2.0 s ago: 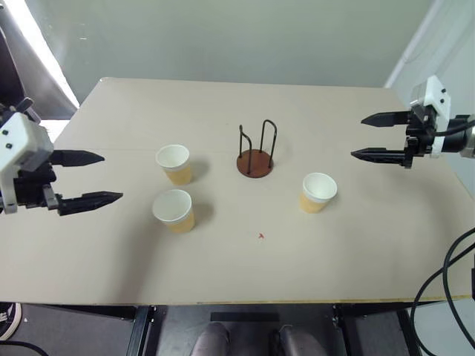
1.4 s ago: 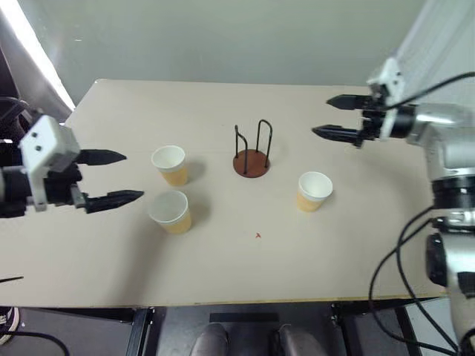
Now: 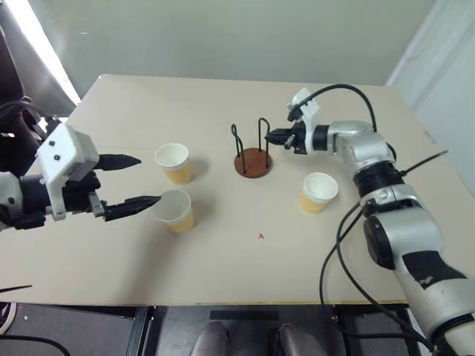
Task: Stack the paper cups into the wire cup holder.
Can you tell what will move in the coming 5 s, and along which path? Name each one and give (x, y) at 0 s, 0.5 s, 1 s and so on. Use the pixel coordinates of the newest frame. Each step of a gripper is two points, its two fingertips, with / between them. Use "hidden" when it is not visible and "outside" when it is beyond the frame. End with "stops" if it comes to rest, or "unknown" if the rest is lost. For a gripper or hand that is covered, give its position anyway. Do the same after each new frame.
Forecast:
wire cup holder with wooden base: (254, 154) (249, 171) (259, 190) (255, 211) (252, 225) (258, 228) stops
yellow and white paper cup: (316, 192) (316, 192) (316, 192) (316, 192) (316, 192) (316, 192) (316, 192) (316, 188) (314, 187) (313, 173) (298, 161)
left gripper: (142, 162)/(161, 198) (170, 159)/(183, 197) (179, 176)/(186, 215) (194, 193)/(197, 235) (203, 205)/(201, 248) (196, 203)/(195, 245) (194, 191)/(194, 233) (185, 193)/(188, 234) (185, 190)/(189, 231) (186, 186)/(190, 228) (178, 179)/(184, 222)
right gripper: (266, 134)/(265, 139) (266, 163)/(266, 167) (276, 175)/(275, 179) (269, 198)/(268, 201) (267, 212)/(263, 217) (301, 205)/(298, 232) (305, 194)/(307, 222) (303, 186)/(308, 215) (306, 185)/(308, 215) (315, 172)/(305, 192) (313, 158)/(296, 180)

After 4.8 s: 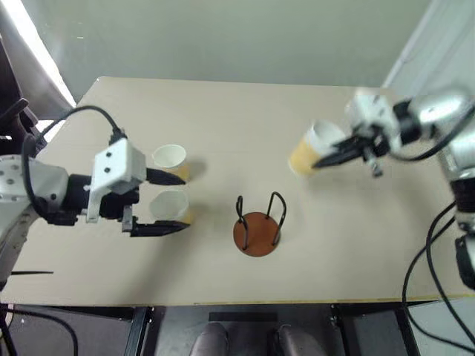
yellow and white paper cup: (316, 148) (272, 179) (267, 186) (265, 203) (261, 217) (258, 217) (261, 217) (263, 217) (267, 218) stops
yellow and white paper cup: (172, 211) (172, 211) (172, 211) (172, 211) (172, 211) (173, 212) (182, 176) (228, 144) (264, 171) (272, 185) (273, 206)
left gripper: (186, 182)/(190, 225) (166, 174)/(175, 218) (161, 180)/(171, 225) (153, 183)/(162, 227) (161, 191)/(161, 231) (177, 209)/(171, 233) (184, 183)/(183, 191) (218, 147)/(225, 159) (254, 174)/(257, 188) (265, 191)/(264, 203) (279, 174)/(256, 200)
right gripper: (329, 147)/(312, 166) (289, 174)/(273, 200) (279, 185)/(268, 207) (286, 169)/(288, 201) (316, 145)/(331, 193) (336, 145)/(351, 199) (346, 154)/(360, 210) (350, 175)/(363, 232) (354, 172)/(364, 228) (359, 170)/(366, 227) (358, 166)/(364, 223)

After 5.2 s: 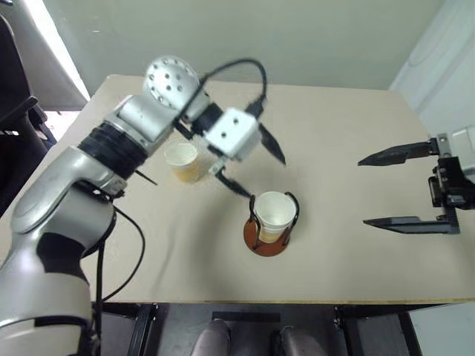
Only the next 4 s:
yellow and white paper cup: (180, 164) (180, 164) (180, 164) (188, 165) (236, 172) (271, 182) (270, 192) (269, 202) (269, 211)
left gripper: (286, 165)/(252, 197) (236, 146)/(220, 176) (202, 157)/(195, 177) (190, 165)/(189, 175) (231, 171)/(231, 182) (262, 182)/(263, 193) (217, 184)/(218, 203) (171, 185)/(173, 213) (135, 188)/(137, 223)
right gripper: (358, 164)/(363, 221) (351, 163)/(357, 219) (346, 166)/(354, 220) (349, 166)/(356, 220) (358, 163)/(363, 217) (367, 160)/(369, 215) (374, 163)/(377, 212) (382, 166)/(385, 210) (387, 168)/(390, 206)

